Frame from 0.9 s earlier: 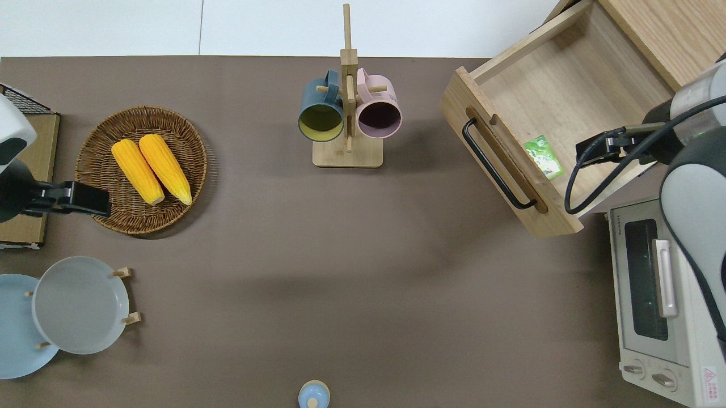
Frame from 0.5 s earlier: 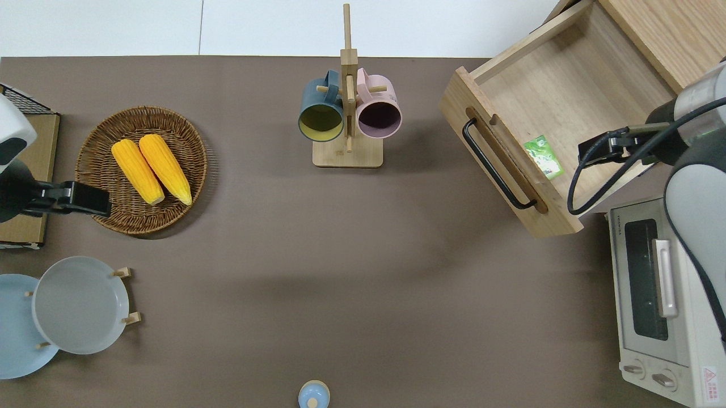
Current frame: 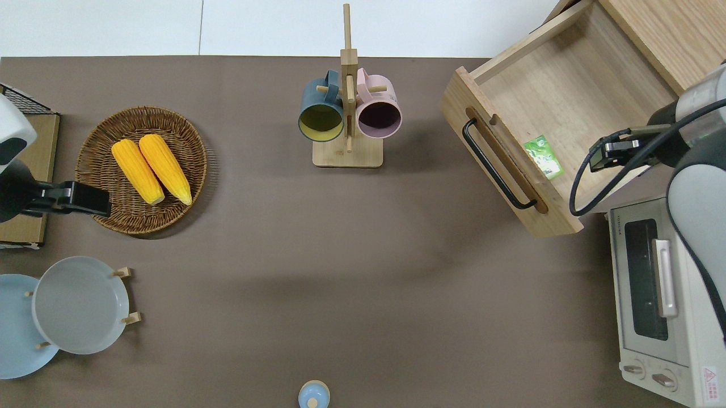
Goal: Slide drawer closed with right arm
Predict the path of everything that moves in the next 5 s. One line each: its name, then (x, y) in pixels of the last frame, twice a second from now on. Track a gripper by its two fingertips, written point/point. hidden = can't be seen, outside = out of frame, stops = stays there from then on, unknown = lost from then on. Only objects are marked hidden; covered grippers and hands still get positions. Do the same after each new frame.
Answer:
wooden drawer with black handle: (571, 118) (571, 118) (571, 118) (571, 118) (571, 118) (571, 118) (571, 118) (571, 118) (571, 118) (576, 114) (602, 97)
right gripper: (590, 151)/(592, 163) (607, 152)/(609, 164) (625, 164)/(627, 176) (635, 176)/(637, 189) (539, 182)/(541, 196) (480, 188)/(485, 200) (467, 183)/(475, 195) (468, 170)/(477, 183) (484, 159)/(493, 172) (507, 145)/(516, 157) (535, 127)/(544, 140)

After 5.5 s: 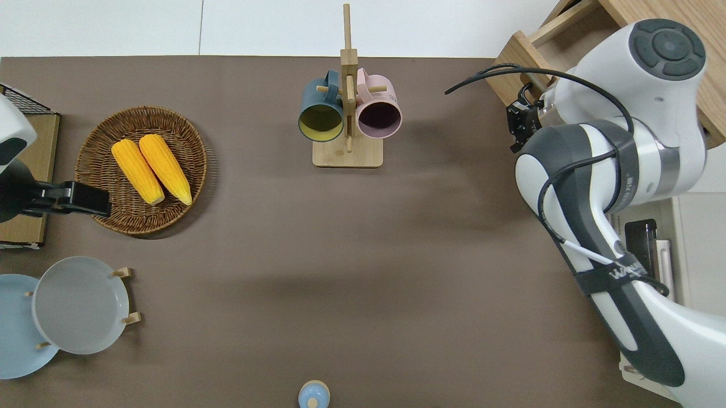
wooden drawer with black handle: (627, 80) (649, 67) (670, 53) (685, 43) stops
right gripper: (561, 111)/(571, 124) (583, 98)/(592, 111) (605, 85)/(614, 97) (620, 76)/(630, 88) (619, 77)/(628, 90) (612, 93)/(620, 106) (605, 110)/(612, 122) (597, 126)/(604, 138) (589, 144)/(594, 156) (574, 152)/(578, 165) (552, 151)/(555, 163)

